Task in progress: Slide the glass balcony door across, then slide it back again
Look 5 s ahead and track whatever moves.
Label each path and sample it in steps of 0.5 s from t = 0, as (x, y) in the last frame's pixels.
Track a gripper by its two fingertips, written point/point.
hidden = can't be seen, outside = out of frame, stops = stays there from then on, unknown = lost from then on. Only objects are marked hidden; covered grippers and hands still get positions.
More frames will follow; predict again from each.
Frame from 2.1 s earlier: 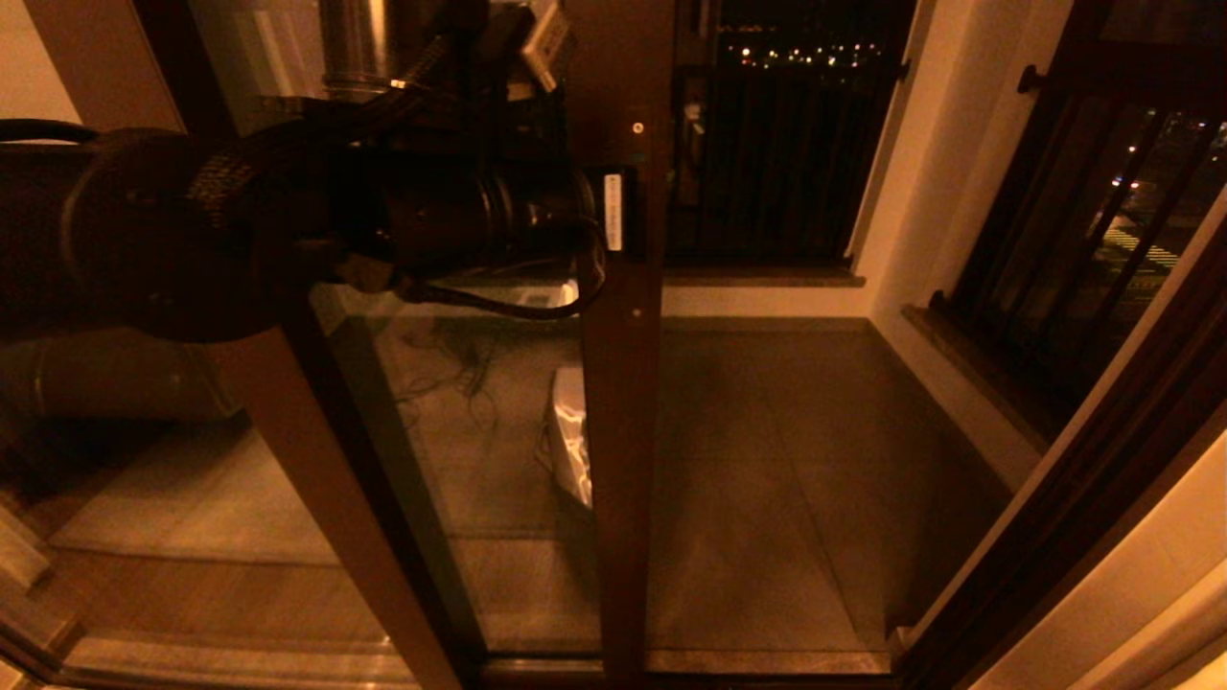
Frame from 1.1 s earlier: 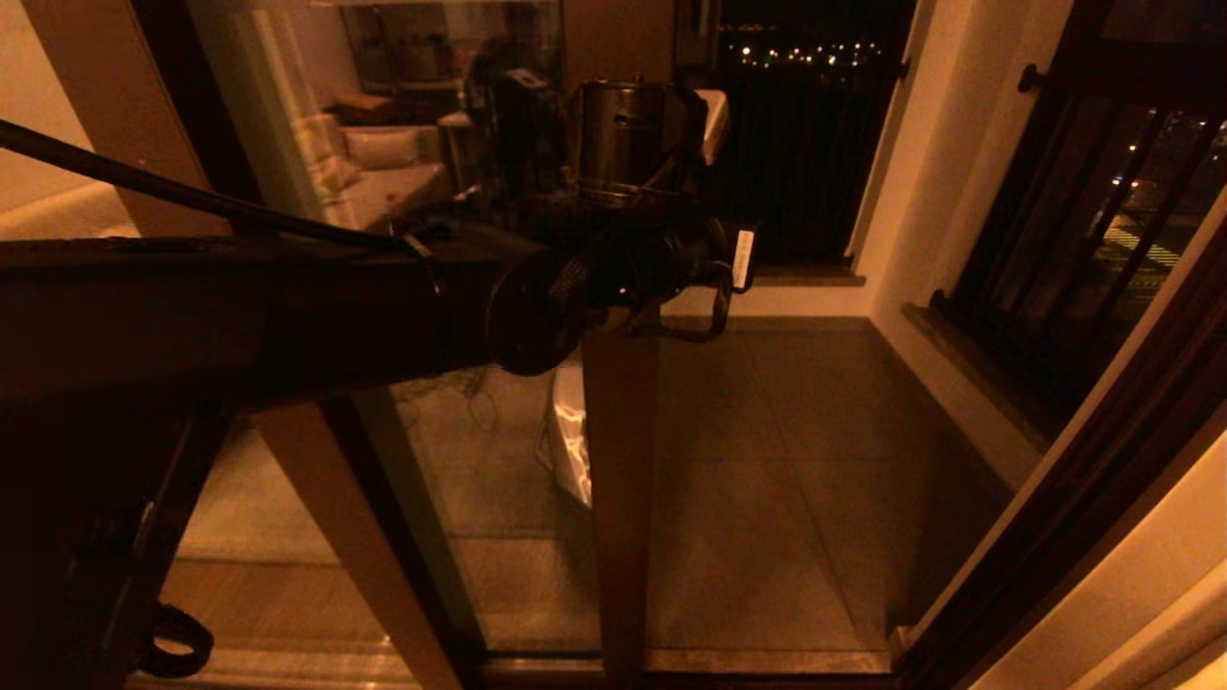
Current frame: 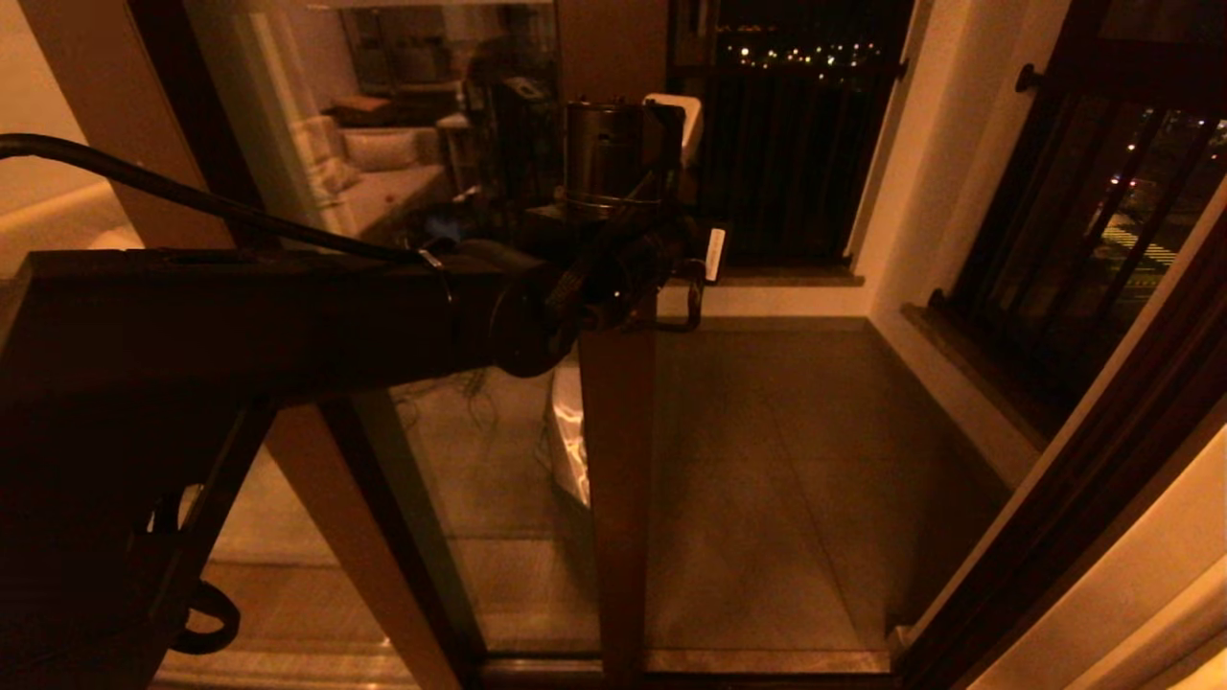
sliding glass balcony door: (473, 326) (462, 326) (435, 326) (408, 326) (389, 327) (370, 327) (346, 328) (314, 329) (293, 330) (284, 330) (279, 330)
black robot gripper: (667, 247)/(661, 253) (654, 245)/(648, 251) (618, 245)/(612, 251) (586, 244)/(580, 250) (561, 247)/(555, 252) (536, 249)/(531, 255) (506, 248)/(500, 253) (467, 239)/(462, 244) (443, 238)/(437, 244) (431, 241)/(425, 247) (423, 243)/(418, 248)

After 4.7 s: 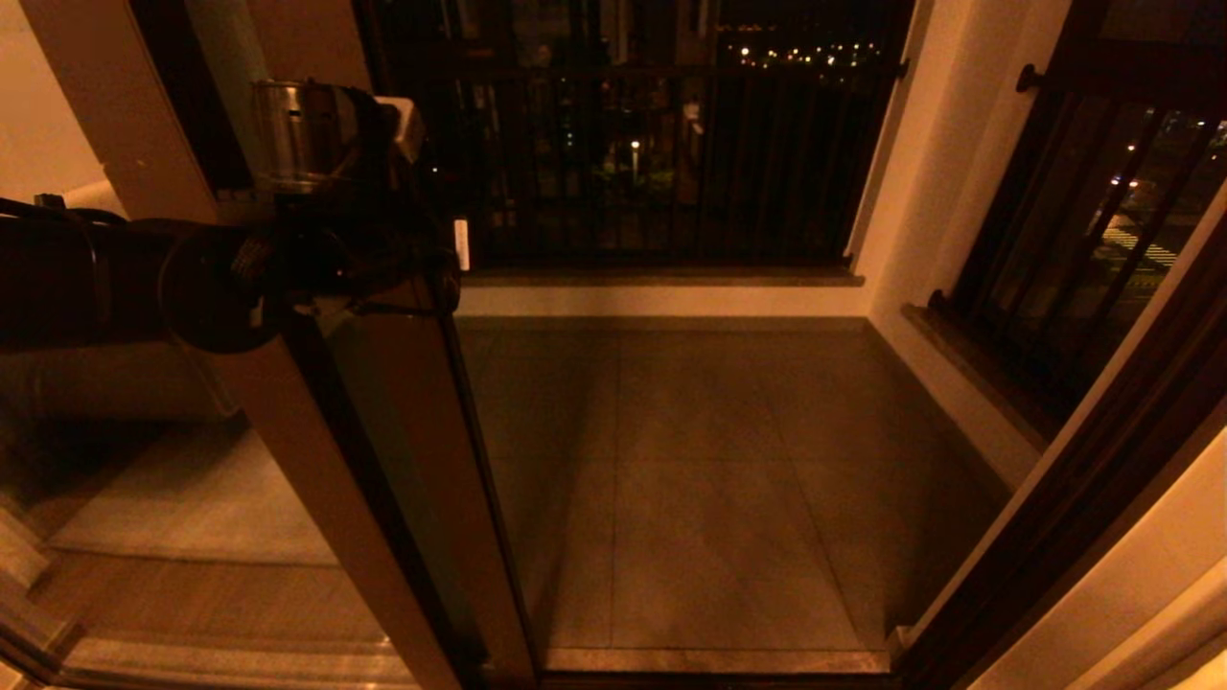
black robot gripper: (427, 241)/(422, 247) (421, 243)/(415, 249) (413, 243)/(407, 249) (409, 243)/(403, 249) (398, 237)/(393, 244) (386, 230)/(380, 237) (374, 222)/(368, 230) (316, 178)/(309, 186) (259, 134)/(249, 142) (301, 191)/(291, 198) (336, 207)/(312, 216)

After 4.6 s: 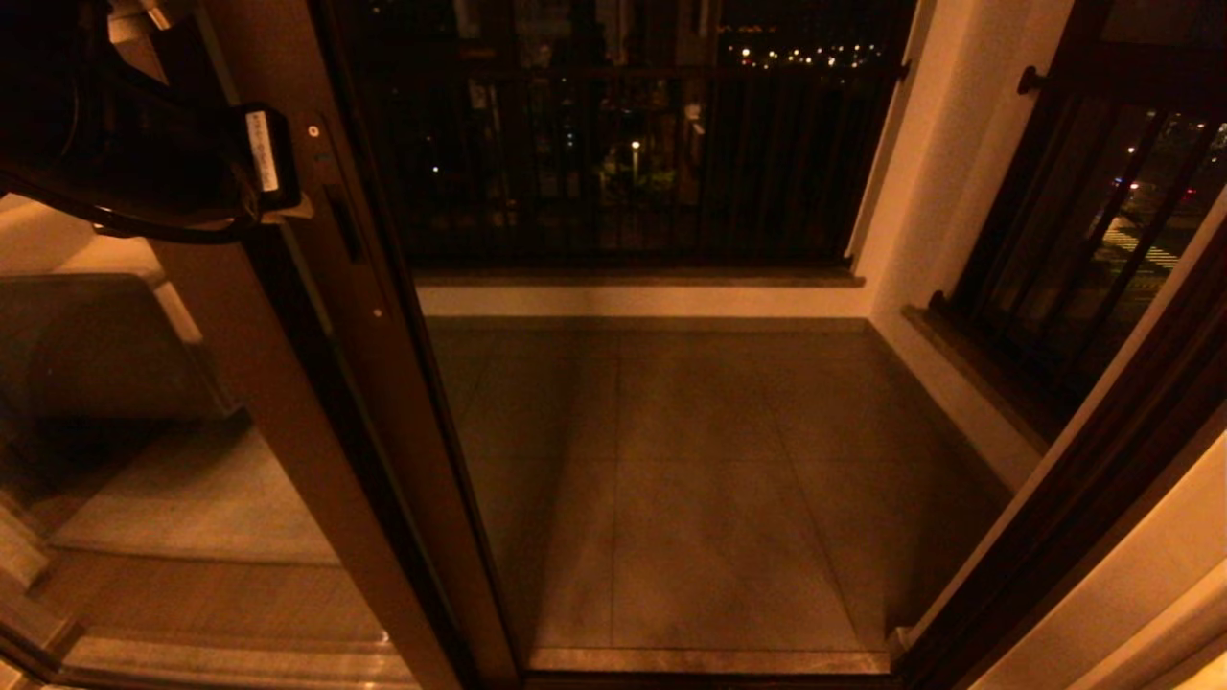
black robot gripper: (313, 205)/(303, 213) (342, 207)/(315, 217) (371, 209)/(326, 221) (398, 211)/(338, 225) (414, 216)/(348, 227) (428, 225)/(357, 231) (430, 228)/(357, 234) (434, 235)/(358, 240) (439, 244)/(362, 246) (445, 246)/(368, 248) (451, 243)/(373, 245)

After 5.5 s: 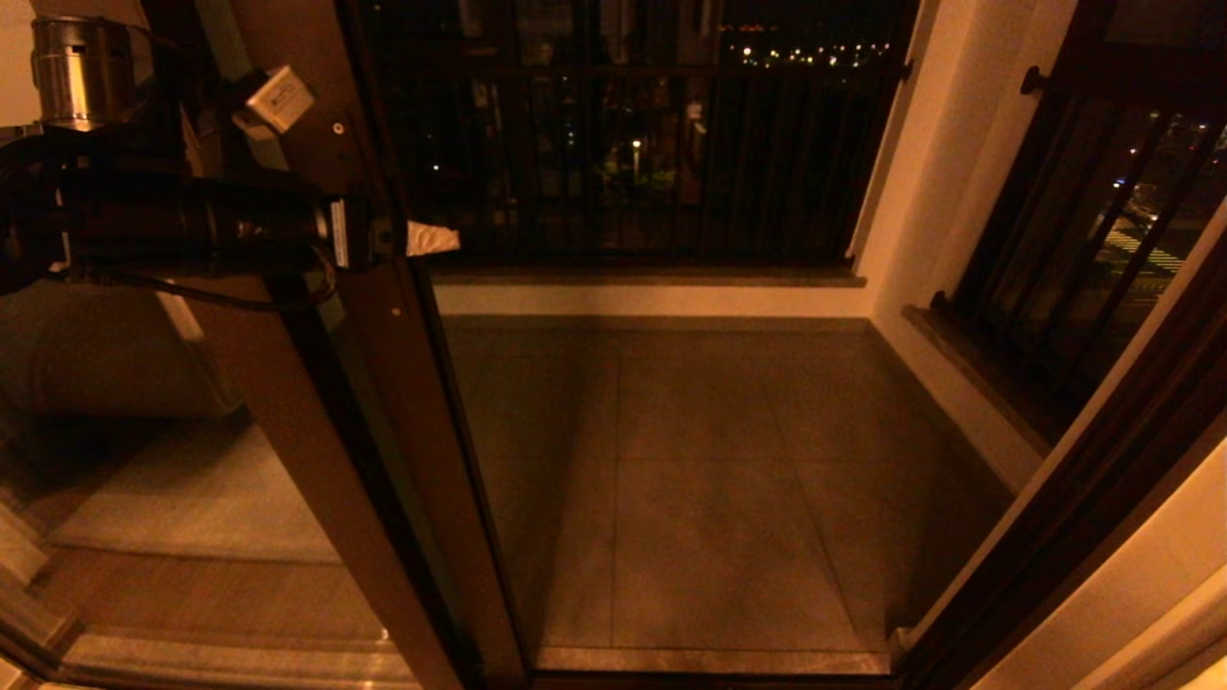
sliding glass balcony door: (284, 330) (306, 330) (328, 328) (341, 328) (349, 328) (360, 328) (373, 327) (387, 326) (393, 326) stops
black robot gripper: (460, 241)/(381, 243) (487, 243)/(412, 245) (518, 241)/(441, 243) (539, 246)/(460, 246) (552, 246)/(470, 246) (566, 245)/(485, 245) (581, 246)/(503, 246) (597, 248)/(521, 247) (608, 248)/(530, 246) (616, 247)/(533, 245) (621, 245)/(537, 245)

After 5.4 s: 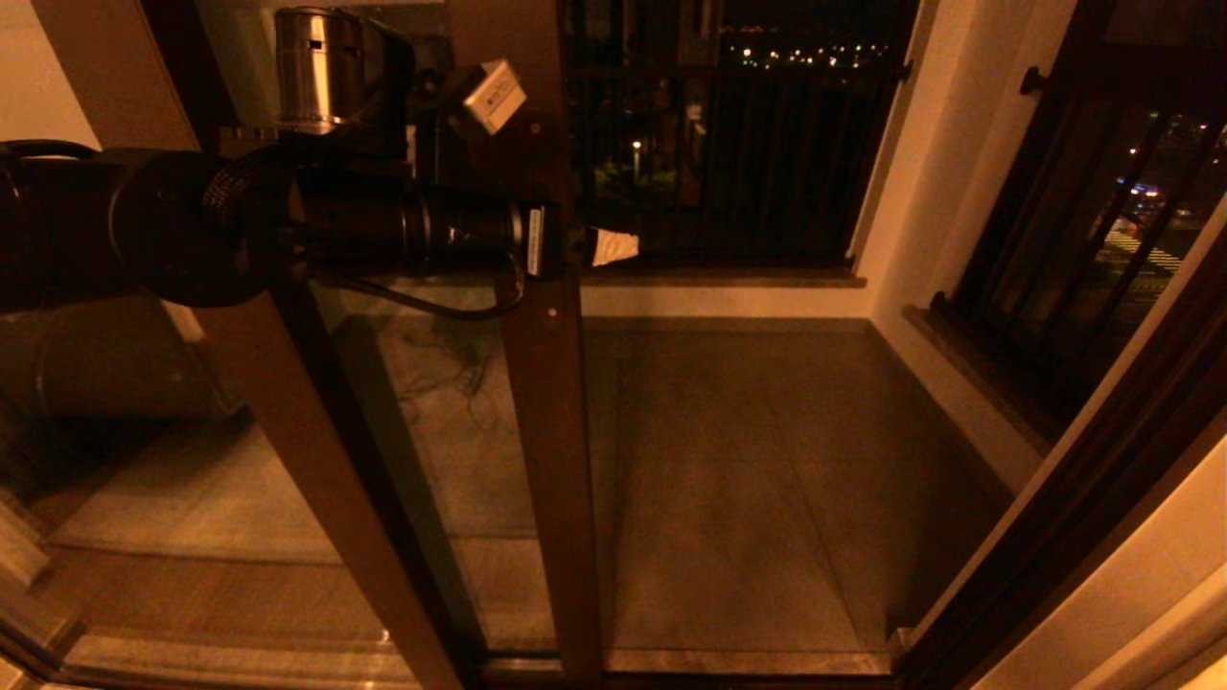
sliding glass balcony door: (408, 326) (424, 326) (433, 326) (437, 326) (437, 326) (437, 326) (437, 326) (437, 326) (441, 326) (449, 326) (458, 326)
black robot gripper: (638, 247)/(552, 245) (661, 249)/(574, 247) (677, 253)/(587, 249) (699, 264)/(607, 260) (695, 267)/(604, 264) (687, 270)/(598, 266) (680, 268)/(595, 262) (673, 257)/(589, 251) (685, 256)/(596, 251) (697, 255)/(606, 250) (709, 254)/(616, 250)

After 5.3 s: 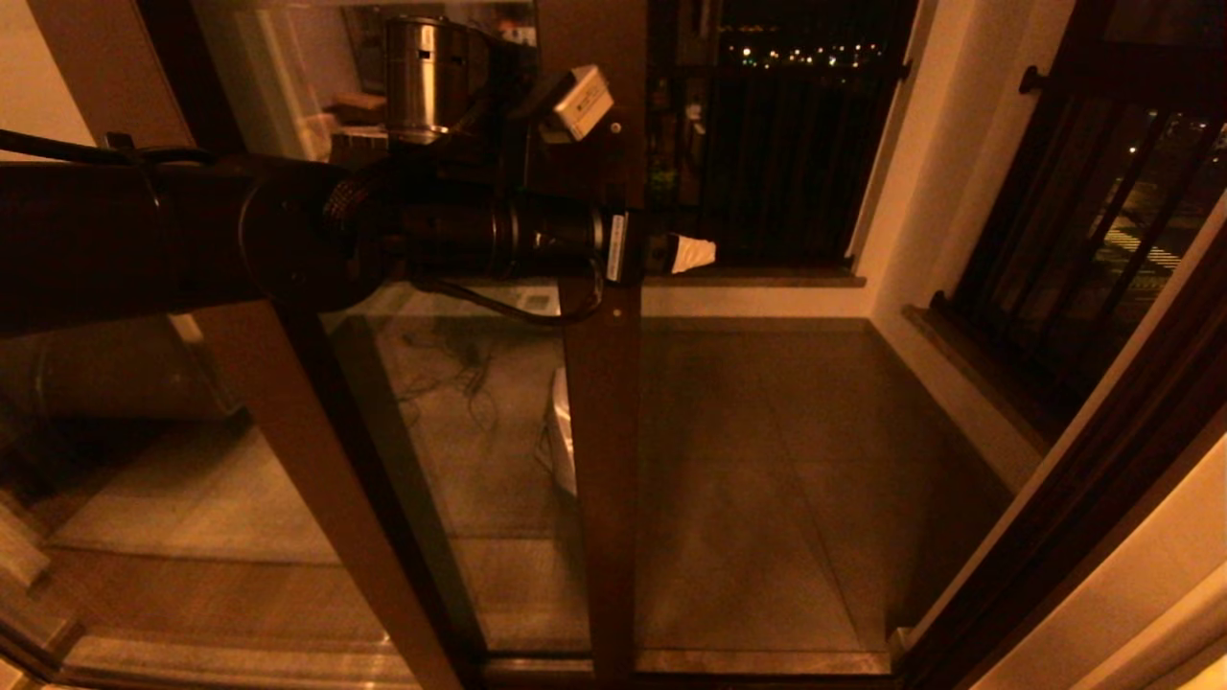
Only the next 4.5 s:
black robot gripper: (715, 253)/(621, 249) (723, 251)/(628, 249) (742, 257)/(647, 253) (780, 273)/(684, 267) outside outside outside outside outside outside

